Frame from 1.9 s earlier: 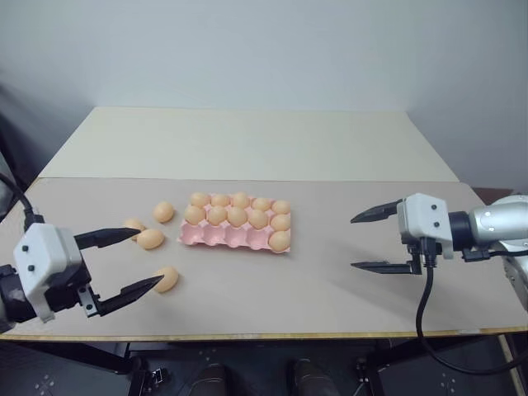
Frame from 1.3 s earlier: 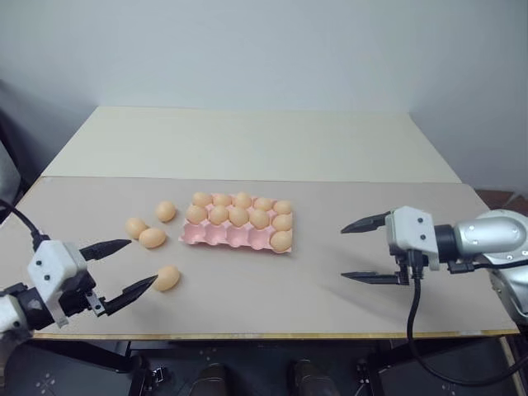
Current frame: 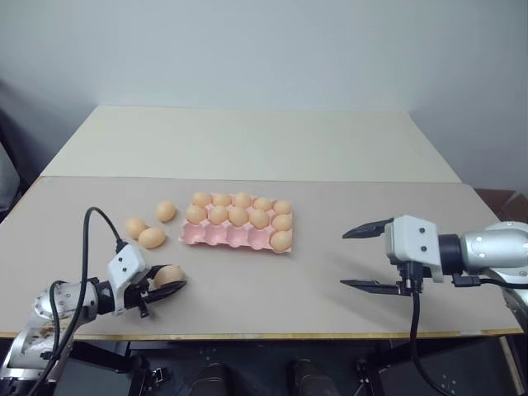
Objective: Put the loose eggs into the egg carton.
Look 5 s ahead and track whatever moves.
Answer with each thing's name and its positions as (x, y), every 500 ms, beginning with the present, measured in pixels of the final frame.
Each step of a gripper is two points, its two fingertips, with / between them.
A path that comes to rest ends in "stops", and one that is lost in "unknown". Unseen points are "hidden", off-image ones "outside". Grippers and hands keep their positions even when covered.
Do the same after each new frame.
brown egg: (168, 277) (202, 234) (243, 229) (256, 231) (257, 237) stops
brown egg: (152, 238) hidden (157, 235) hidden hidden hidden (156, 235) (155, 236) (159, 237) (165, 241) (163, 242)
left gripper: (172, 266)/(187, 281) (205, 223)/(223, 241) (246, 218)/(259, 238) (251, 212)/(261, 239) (239, 205)/(247, 243) (199, 207)/(215, 238) (158, 210)/(183, 234) (153, 216)/(178, 235) (161, 223)/(182, 240) (164, 232)/(181, 245) (161, 235)/(177, 248)
right gripper: (342, 237)/(339, 281) (347, 238)/(341, 281) (350, 238)/(340, 282) (352, 237)/(341, 281) (352, 235)/(342, 279) (341, 230)/(335, 276) (330, 224)/(328, 273) (331, 227)/(328, 276) (335, 228)/(332, 277) stops

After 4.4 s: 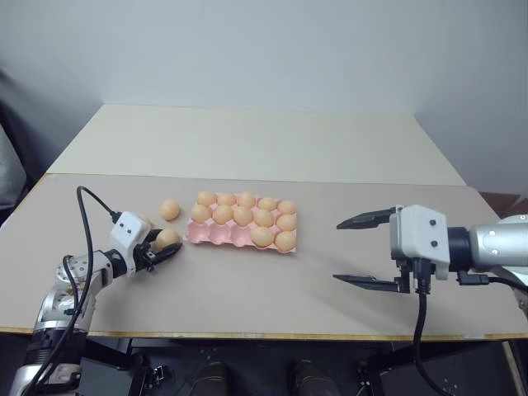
brown egg: (166, 240) (161, 247) (170, 225) (219, 225) (239, 232) (234, 236) stops
left gripper: (166, 230)/(182, 243) (158, 240)/(174, 252) (170, 215)/(187, 233) (220, 214)/(231, 234) (246, 211)/(249, 238) (215, 200)/(226, 234) (132, 207)/(162, 234) (116, 205)/(149, 223) (112, 204)/(147, 213) (121, 213)/(150, 221) (130, 223)/(153, 229)
right gripper: (336, 228)/(332, 276) (336, 229)/(332, 276) (336, 228)/(332, 276) (345, 229)/(336, 278) (351, 231)/(339, 280) (347, 225)/(337, 276) (310, 226)/(307, 273) (309, 225)/(305, 271) (308, 226)/(303, 270) (311, 228)/(306, 272) (315, 229)/(309, 275)

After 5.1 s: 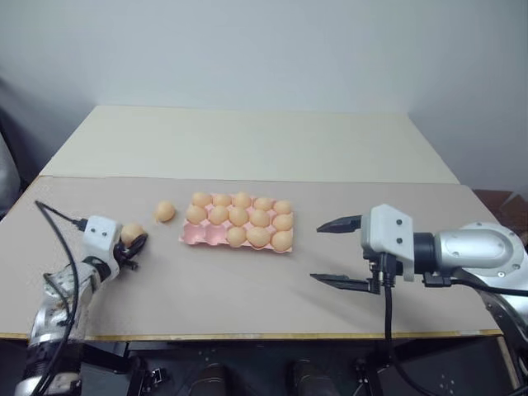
brown egg: (132, 235) (169, 228) (206, 220) (215, 223) (214, 230) (216, 232) (217, 231) stops
brown egg: (164, 211) hidden hidden hidden (165, 211) (167, 211) (169, 210) (170, 209) (172, 209) (164, 203) (155, 196)
left gripper: (123, 228)/(148, 233) (163, 219)/(184, 230) (203, 211)/(220, 227) (194, 209)/(213, 231) (164, 209)/(187, 235) (134, 212)/(163, 239) (125, 199)/(157, 223) (149, 198)/(175, 218) (173, 198)/(193, 213) (169, 193)/(186, 205) (163, 186)/(177, 196)
right gripper: (316, 230)/(309, 275) (322, 230)/(313, 275) (327, 229)/(317, 275) (329, 229)/(319, 274) (330, 228)/(320, 273) (328, 226)/(320, 273) (326, 228)/(319, 274) (328, 229)/(320, 275) (331, 229)/(322, 276) stops

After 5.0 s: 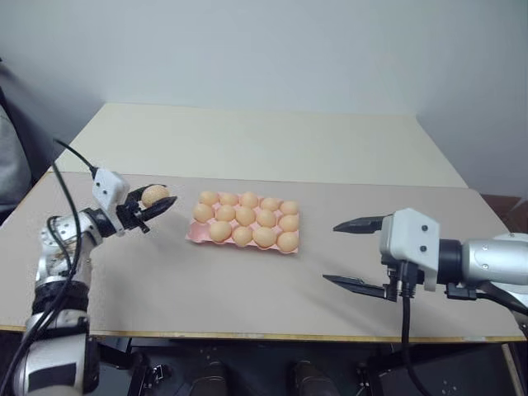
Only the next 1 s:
brown egg: (155, 196) (186, 217) (196, 230)
left gripper: (163, 186)/(177, 196) (201, 207)/(207, 223) (203, 200)/(213, 230)

